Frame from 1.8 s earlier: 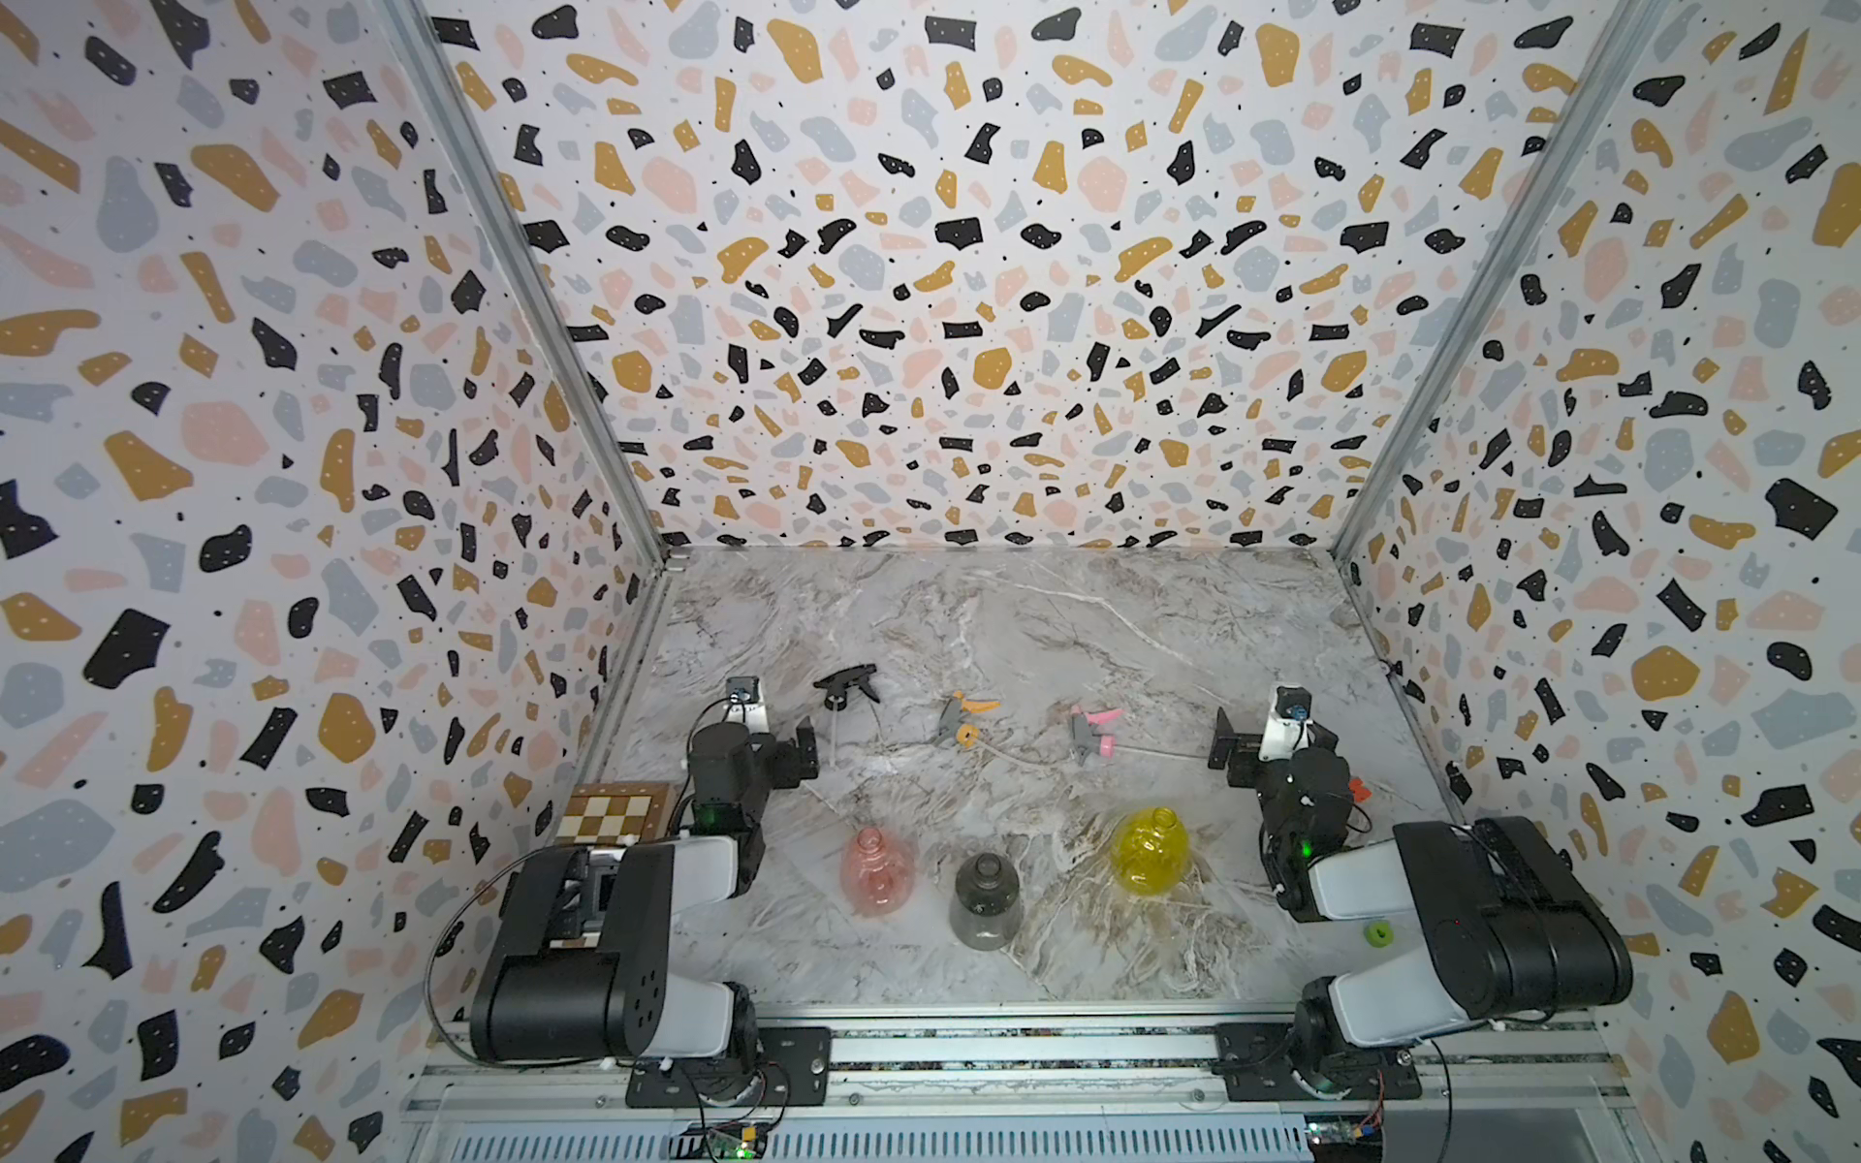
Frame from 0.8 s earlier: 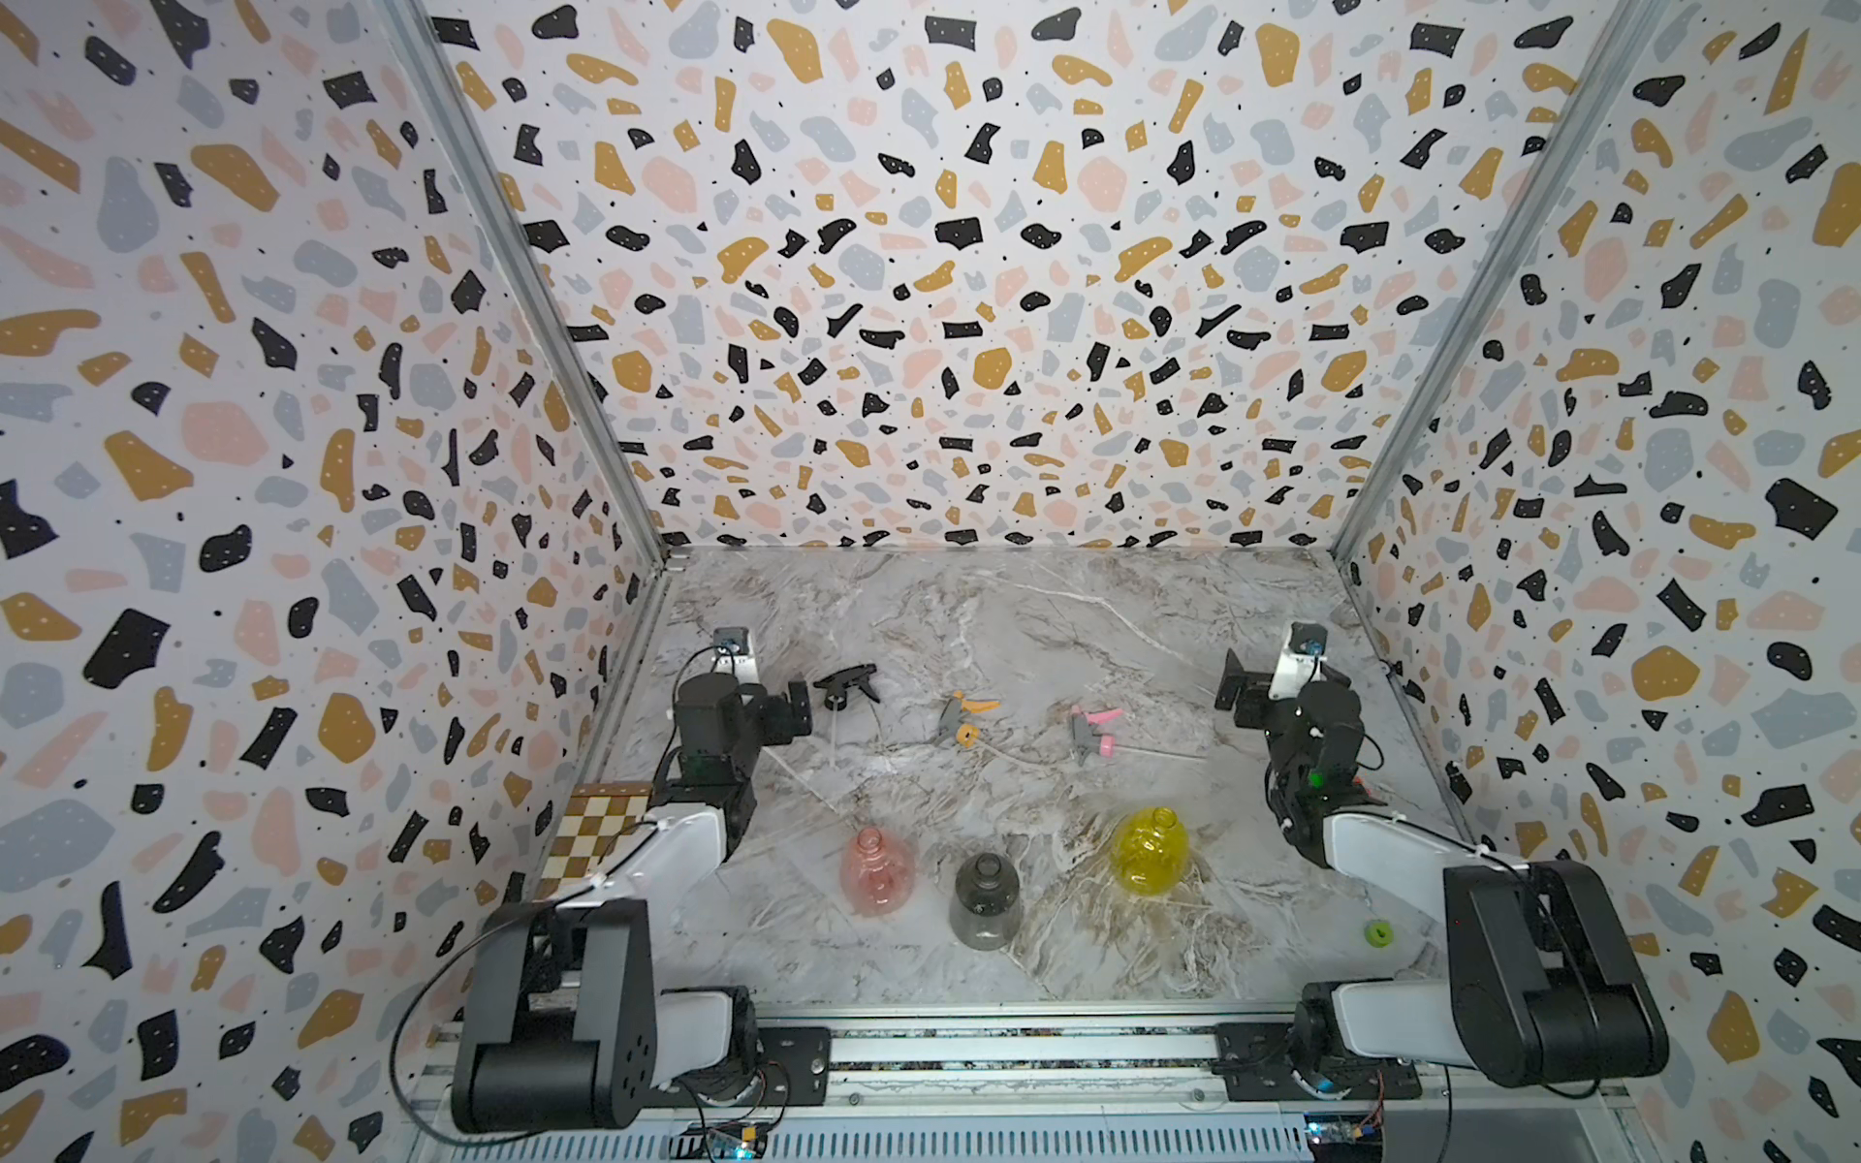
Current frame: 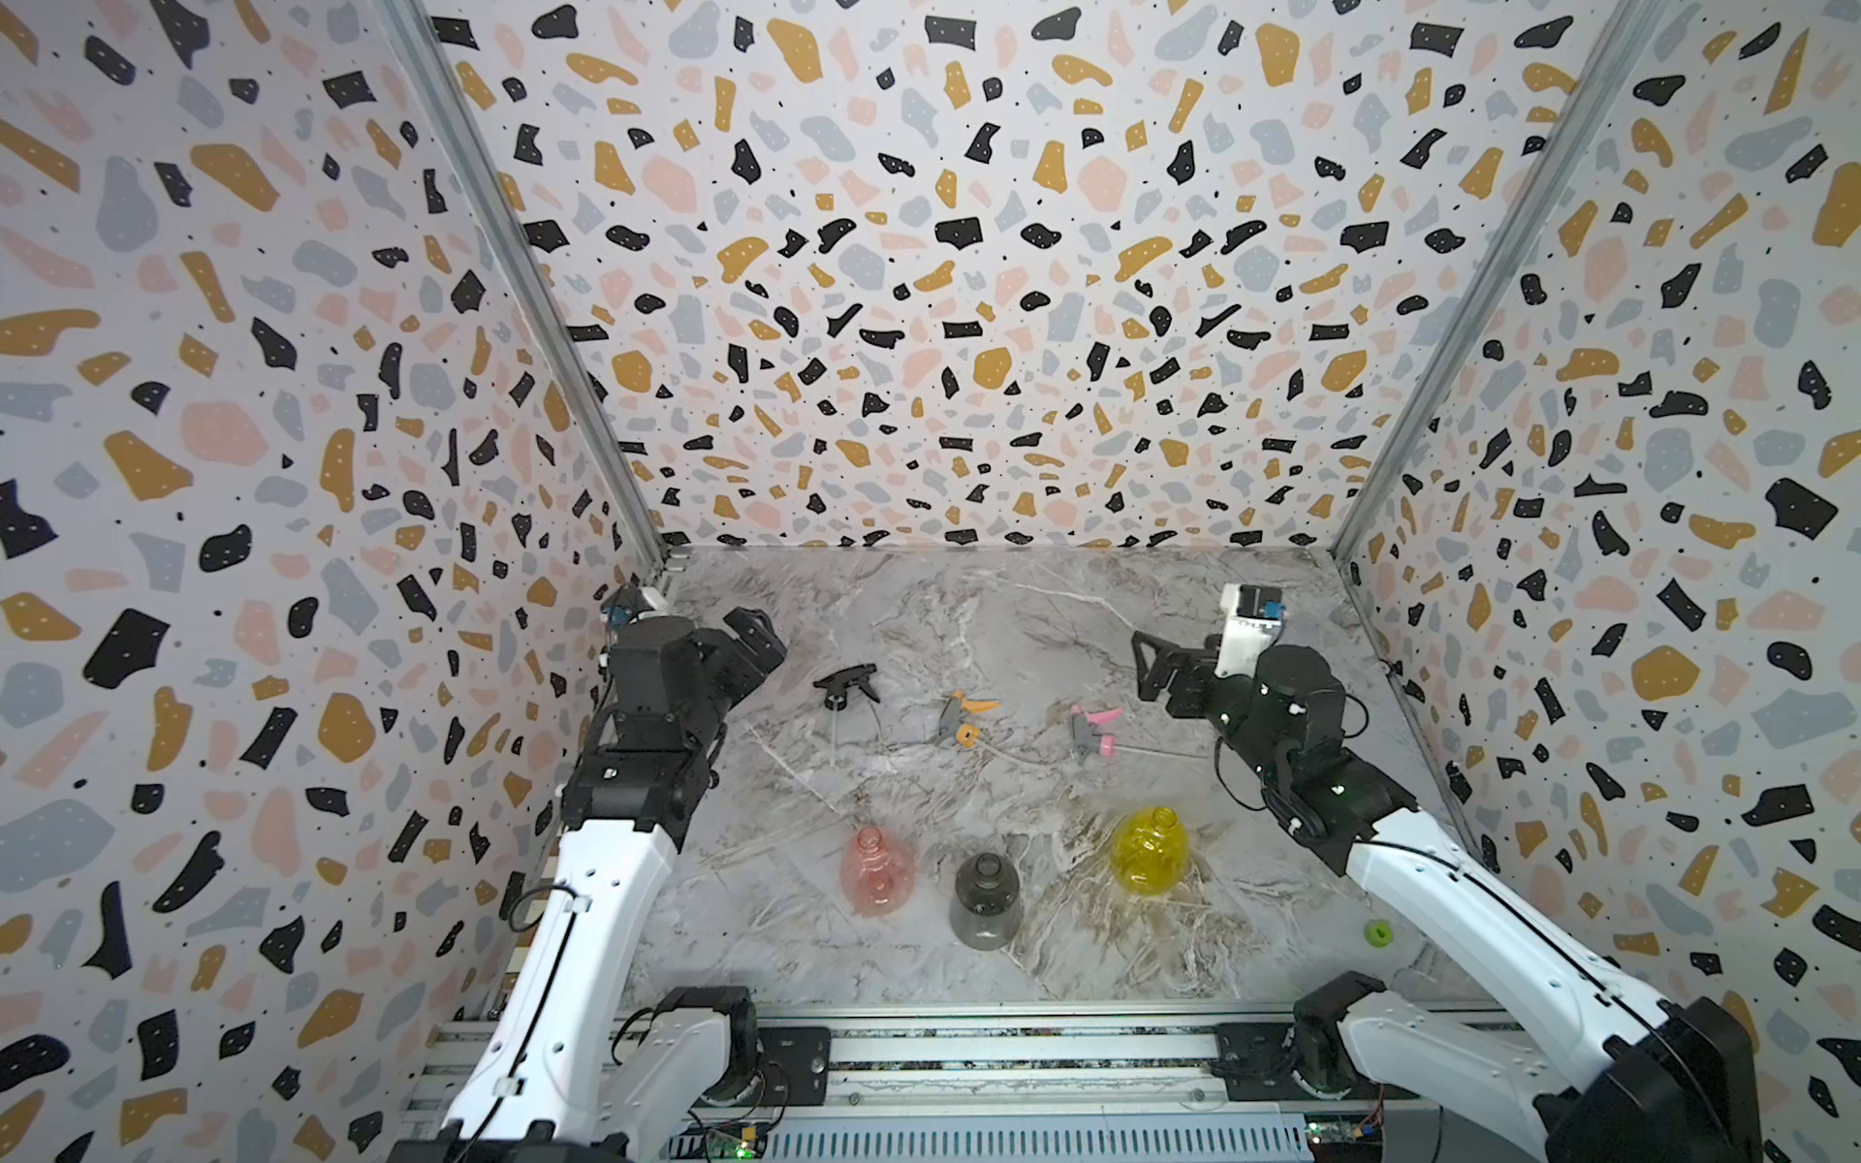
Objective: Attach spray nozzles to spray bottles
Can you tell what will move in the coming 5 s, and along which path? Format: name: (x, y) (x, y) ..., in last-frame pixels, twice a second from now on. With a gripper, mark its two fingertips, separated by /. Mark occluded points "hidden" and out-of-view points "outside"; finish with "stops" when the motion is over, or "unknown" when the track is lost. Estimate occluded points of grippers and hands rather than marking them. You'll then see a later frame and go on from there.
gray translucent spray bottle: (986, 901) (986, 901) (986, 901) (984, 903) (1012, 864) (1038, 850) (1011, 873) (970, 850) (948, 829) stops
robot's left gripper: (704, 667)/(765, 618) (821, 754)/(885, 740) (817, 776)/(881, 764) (820, 776)/(883, 766) (871, 767)/(926, 768) (963, 781)/(988, 825) (977, 808)/(982, 873) (975, 826)/(969, 902) stops
robot's right gripper: (1139, 634)/(1203, 641) (966, 861)/(1006, 809) (961, 875)/(987, 843) (965, 874)/(983, 853) (1008, 820)/(1026, 801) (1081, 794)/(1082, 773) (1061, 820)/(1050, 797) (1014, 773)/(1006, 751) (991, 760)/(982, 736) (992, 756)/(984, 732) (1044, 702)/(1040, 655)

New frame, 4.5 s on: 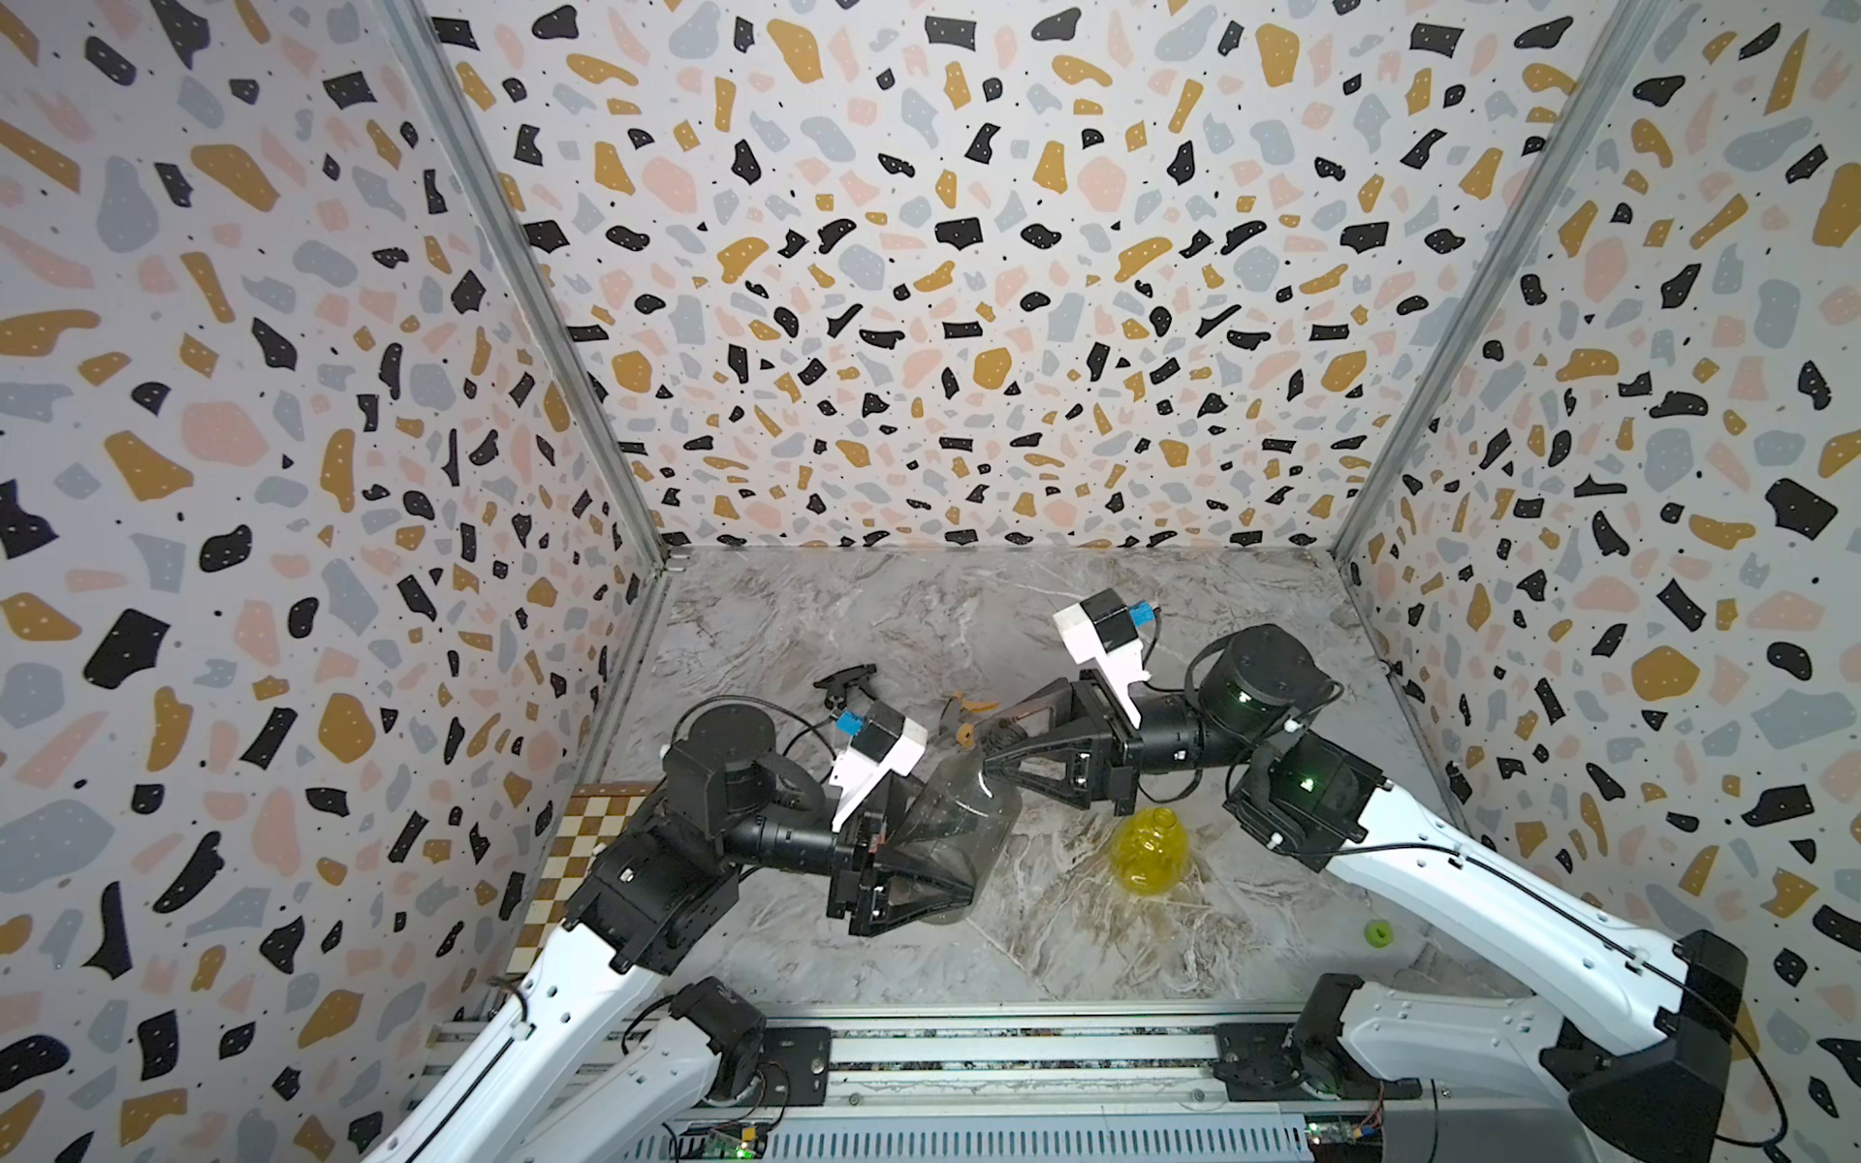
gray translucent spray bottle: (948, 829) (948, 823) (875, 755) (812, 702) (791, 707) (791, 709) (792, 708) (794, 707) (801, 711) stops
black spray nozzle: (846, 686) (846, 686) (846, 686) (846, 686) (846, 687) (844, 688) (854, 686) (880, 677) (957, 797) (973, 830) (971, 824)
robot's left gripper: (972, 831)/(968, 898) (961, 829)/(962, 898) (870, 725)/(914, 785) (807, 713)/(868, 753) (795, 717)/(856, 758) (797, 719)/(858, 758) (798, 719)/(858, 757) (800, 718)/(860, 756) (804, 722)/(864, 758) stops
robot's right gripper: (992, 756)/(984, 732) (1044, 702)/(1040, 655) (935, 672)/(963, 661) (822, 698)/(857, 685) (820, 716)/(857, 700) (808, 733)/(841, 712) (864, 725)/(867, 724) (898, 713)/(899, 713) (993, 850)/(994, 849) (1032, 947)/(1051, 930) (989, 910)/(1011, 888)

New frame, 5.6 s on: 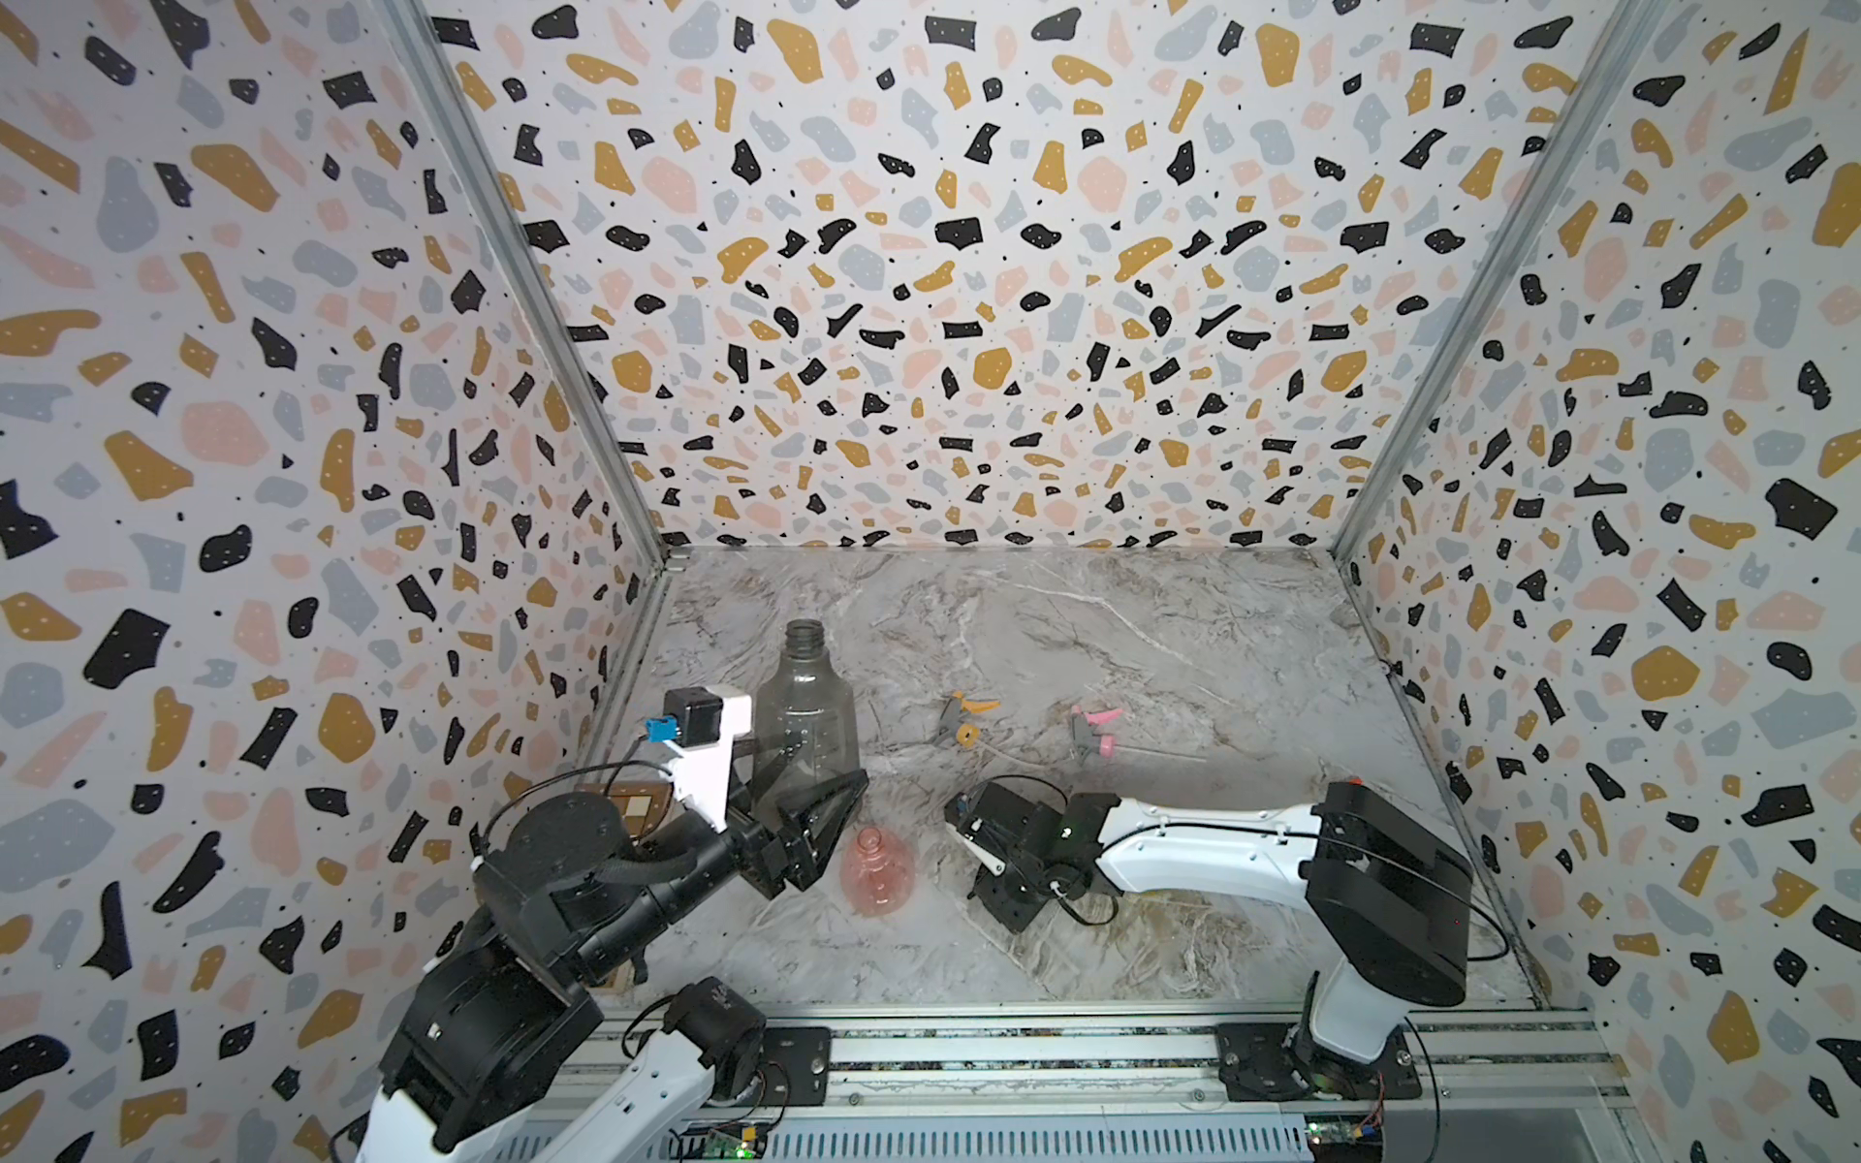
gray translucent spray bottle: (805, 730) (809, 732) (848, 730) (980, 783) (1032, 820) (1031, 837) (1029, 845) (1019, 838) stops
black spray nozzle: (968, 817) (974, 801) (1024, 747) (1146, 651) (1232, 637) (1185, 630) (1149, 630) (1117, 657) (1079, 700) (1071, 707) (1065, 712)
robot's left gripper: (806, 740)/(865, 776) (807, 742)/(866, 778) (835, 737)/(889, 777) (980, 780)/(1018, 832) (1031, 804)/(1065, 874) (1031, 813)/(1058, 893) (1033, 818)/(1058, 900) (1028, 813)/(1053, 898) stops
robot's right gripper: (984, 904)/(1008, 880) (985, 898)/(1000, 882) (995, 783)/(1012, 769) (1122, 671)/(1137, 655) (1234, 663)/(1239, 638) (1162, 659)/(1161, 633) (1141, 666)/(1138, 639) (1119, 684)/(1115, 657) (1074, 752)/(1068, 723) stops

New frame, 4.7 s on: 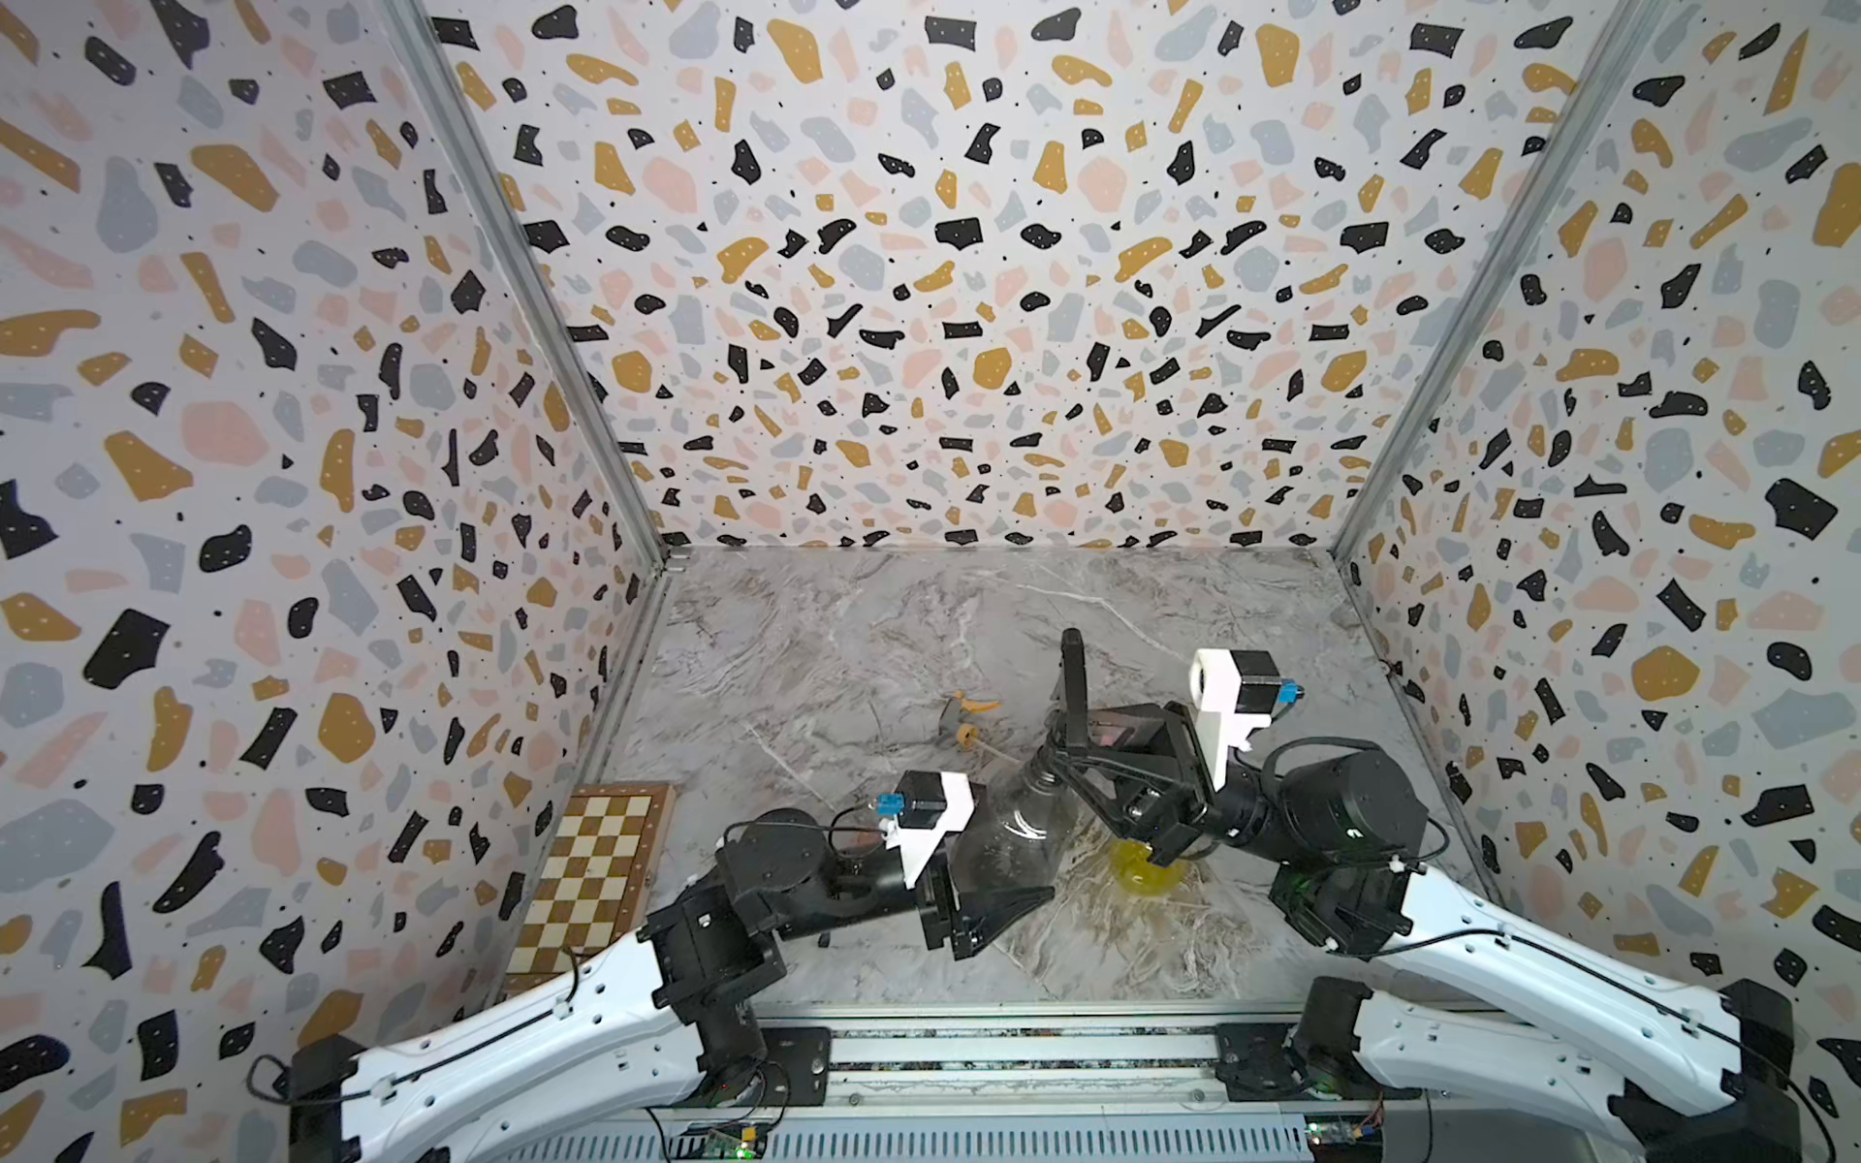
gray translucent spray bottle: (1012, 834) (1003, 842) (996, 846) (985, 845) (970, 849) (982, 864) (976, 870) (967, 872) (957, 875) (947, 877) (938, 881)
black spray nozzle: (1067, 709) (1058, 711) (1051, 710) (1046, 715) (1040, 732) (1062, 762) (1064, 765) (1056, 772) (1047, 779) (1033, 795) (1023, 802)
robot's left gripper: (1025, 804)/(1050, 892) (1021, 810)/(1044, 898) (1012, 809)/(1035, 898) (994, 794)/(1018, 890) (981, 803)/(1004, 903) (997, 832)/(1012, 932) (991, 836)/(1006, 937) (983, 837)/(998, 936) (969, 845)/(987, 940) (954, 845)/(973, 938) (949, 853)/(963, 948)
robot's right gripper: (1062, 754)/(1057, 725) (1044, 740)/(1041, 712) (1035, 768)/(1032, 736) (1026, 805)/(1021, 752) (1066, 882)/(1057, 772) (1117, 806)/(1102, 691) (1086, 802)/(1071, 736) (1085, 775)/(1082, 760) (1066, 782)/(1064, 766) (1046, 795)/(1045, 780) (1035, 808)/(1033, 793)

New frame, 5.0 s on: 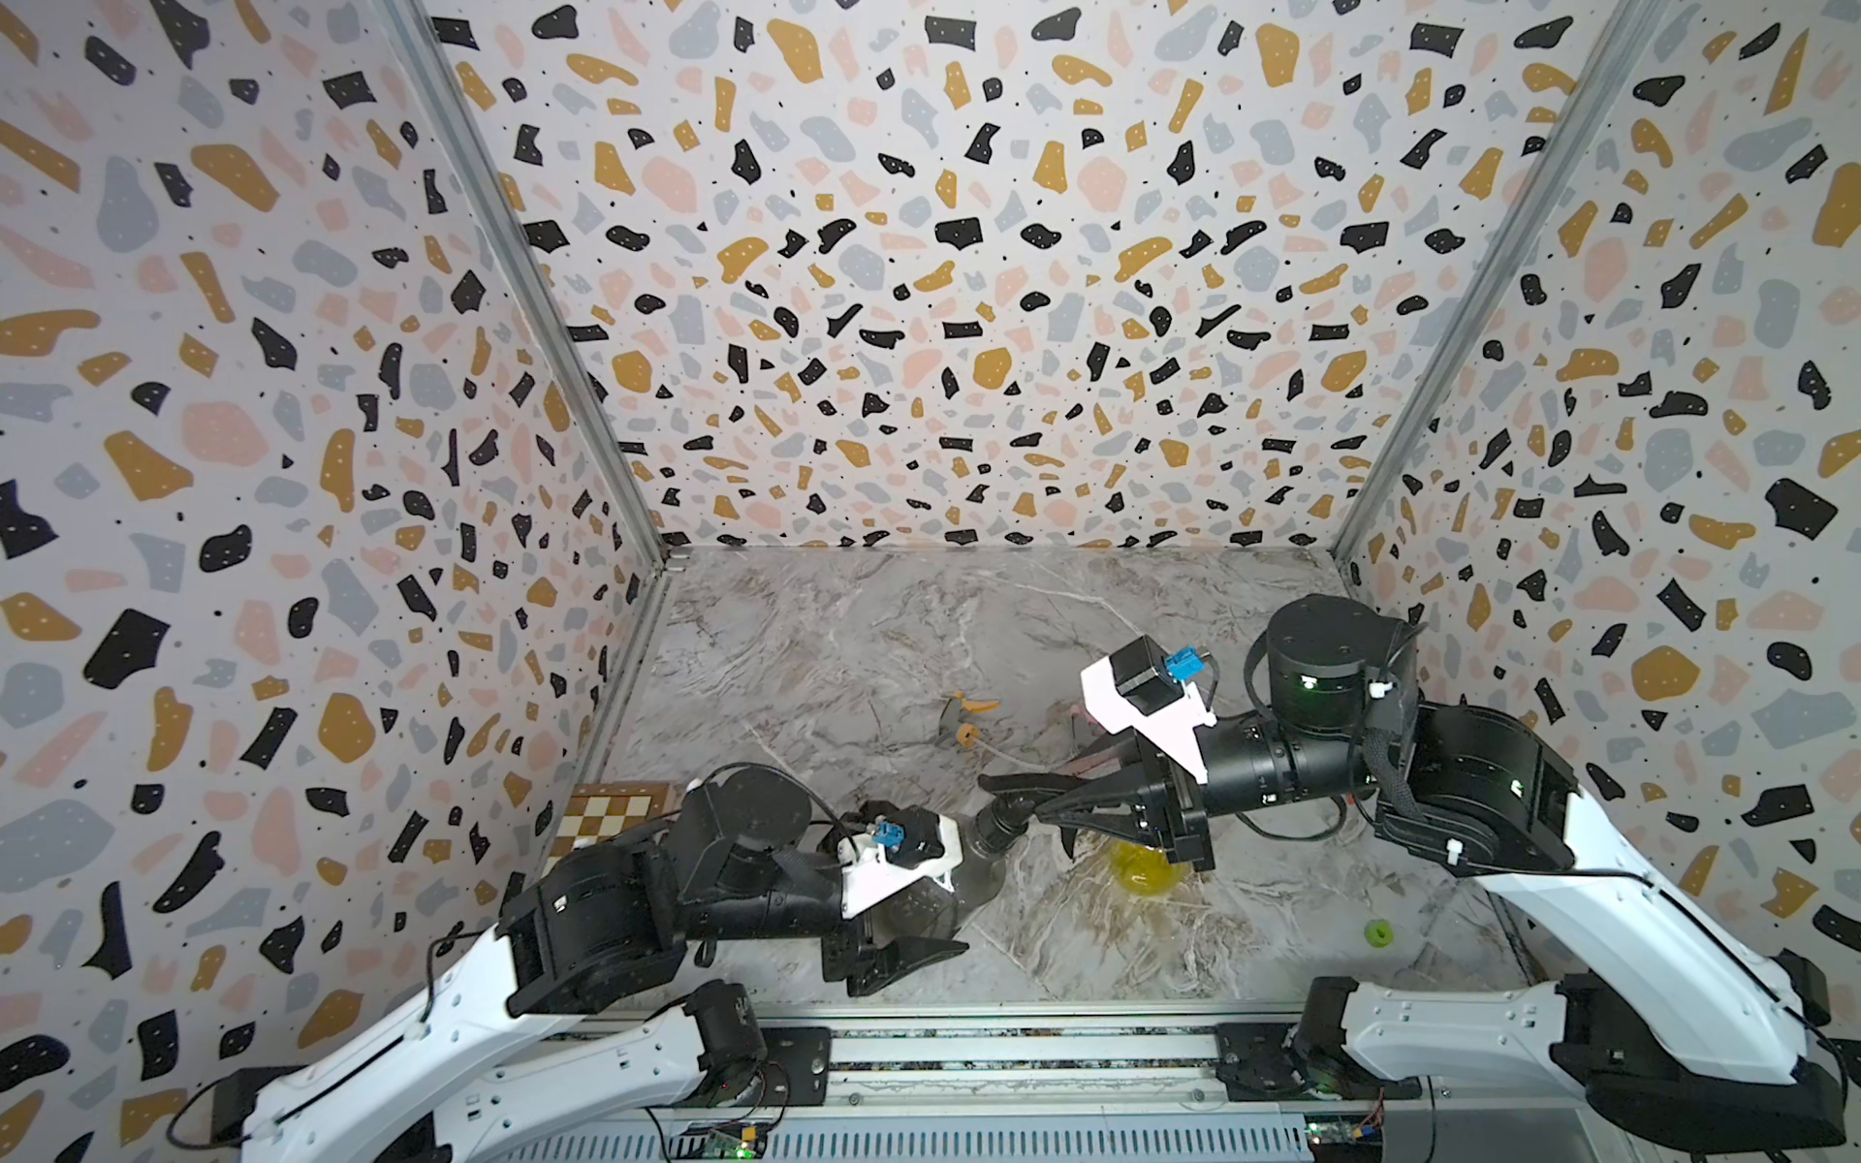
black spray nozzle: (1024, 802) (1015, 800) (1015, 800) (1023, 800) (1030, 800) (1038, 800) (1025, 805) (1020, 805) (1018, 802) (1009, 807) (986, 808)
robot's left gripper: (949, 853)/(963, 948) (936, 847)/(952, 941) (946, 844)/(959, 941) (955, 837)/(967, 937) (963, 825)/(977, 923) (958, 840)/(970, 935) (952, 843)/(963, 939) (951, 841)/(962, 938) (957, 829)/(972, 925) (964, 821)/(980, 917) (970, 805)/(990, 903)
robot's right gripper: (1036, 808)/(1035, 793) (1019, 807)/(1019, 792) (1008, 811)/(1011, 789) (1004, 830)/(1011, 768) (1029, 811)/(1034, 760) (1015, 825)/(1018, 795) (993, 823)/(1000, 774) (978, 819)/(990, 748) (969, 818)/(982, 742) (954, 813)/(972, 730) (915, 828)/(941, 712)

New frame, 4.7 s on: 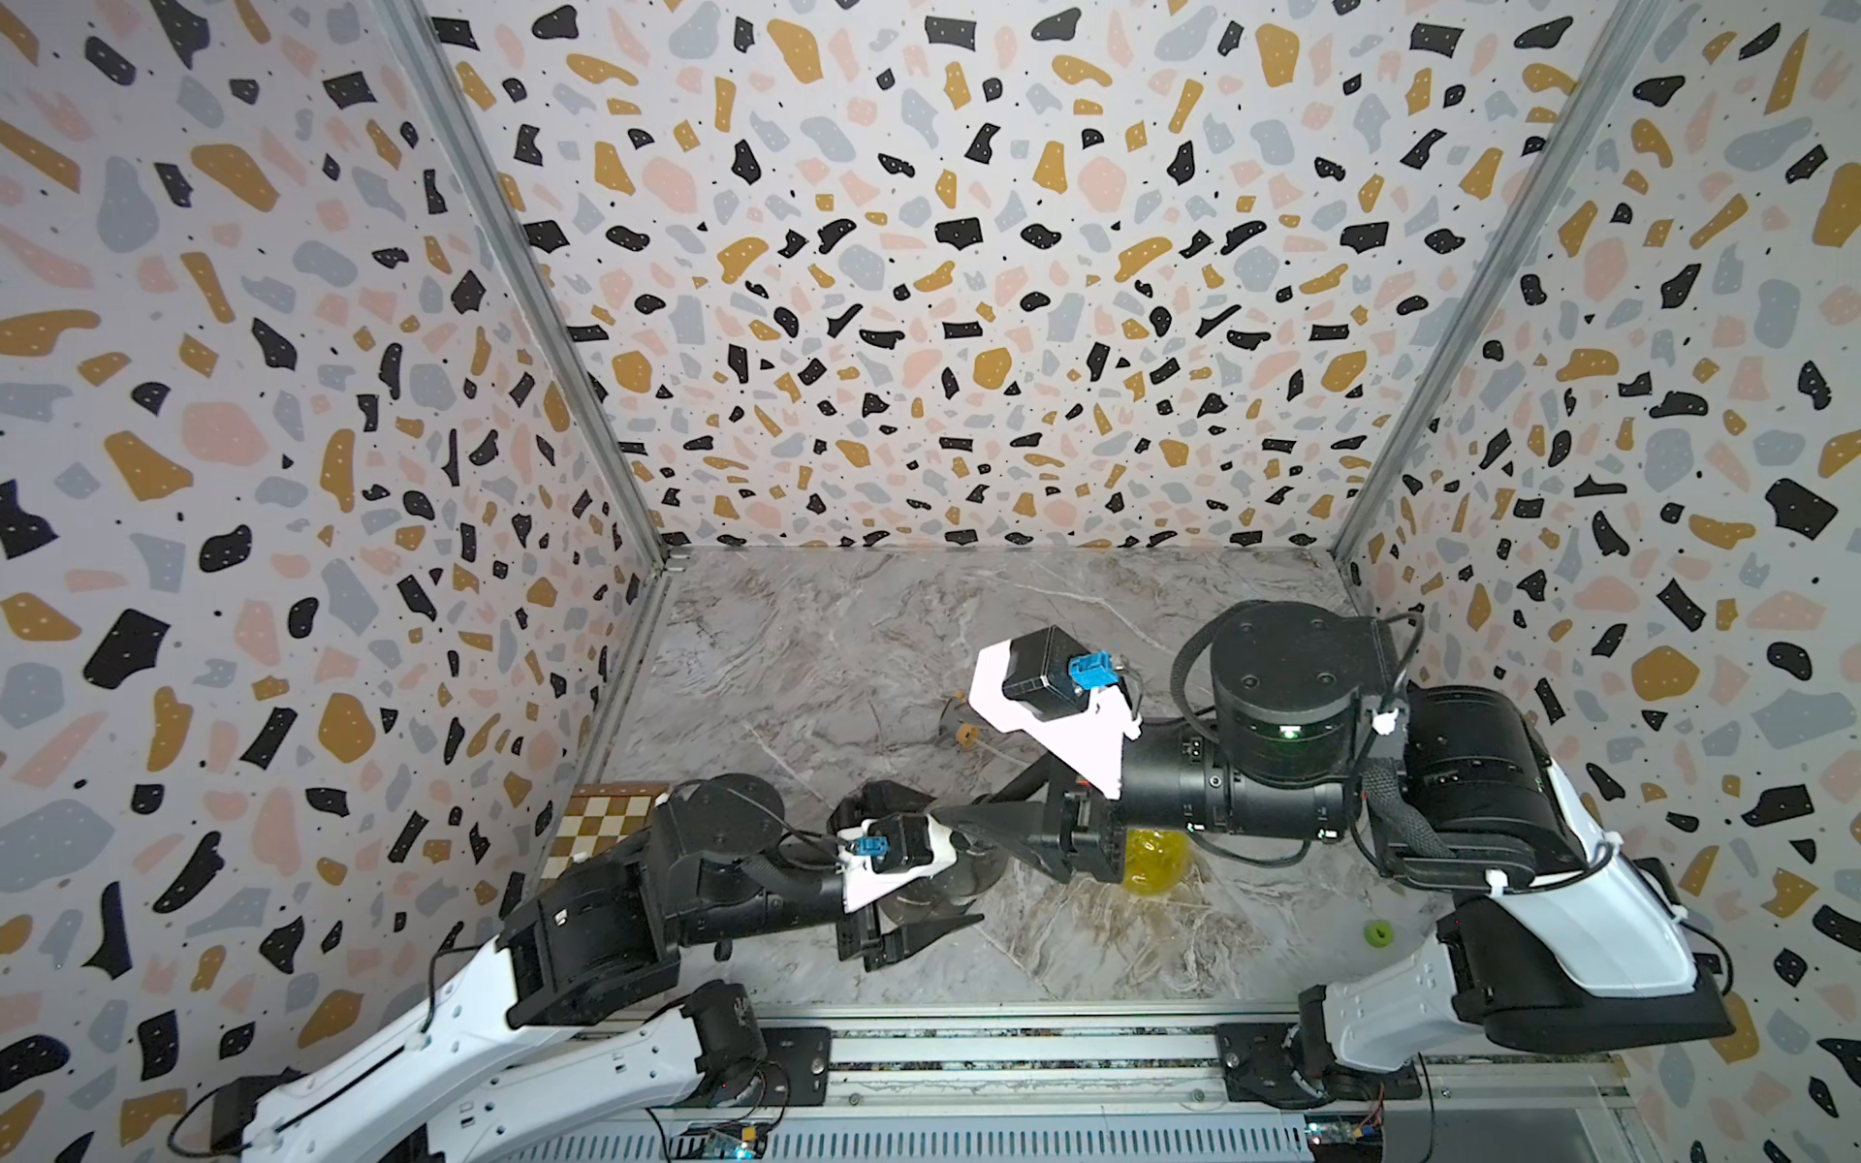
gray translucent spray bottle: (939, 864) (945, 861) (950, 849) (954, 838) (957, 832) (957, 825) (962, 825) (979, 871) (987, 905) stops
black spray nozzle: (1003, 811) (974, 805) (976, 788) (979, 771) (980, 760) (968, 761) (963, 767) (988, 807) (1001, 837) stops
robot's left gripper: (964, 818)/(981, 915) (976, 798)/(998, 896) (988, 798)/(1012, 893) (982, 788)/(1012, 879) (983, 785)/(1013, 877) (981, 778)/(1013, 866) (986, 783)/(1017, 872) (1014, 840)/(1022, 942) (1030, 880)/(1021, 986) stops
robot's right gripper: (935, 813)/(956, 722) (911, 829)/(939, 706) (983, 779)/(1018, 648) (1079, 832)/(1101, 715) (1027, 868)/(1050, 755) (994, 902)/(1014, 791) (962, 953)/(981, 831) (1091, 853)/(1097, 762) (1052, 894)/(1038, 808) (1013, 906)/(997, 831) (1006, 886)/(995, 832)

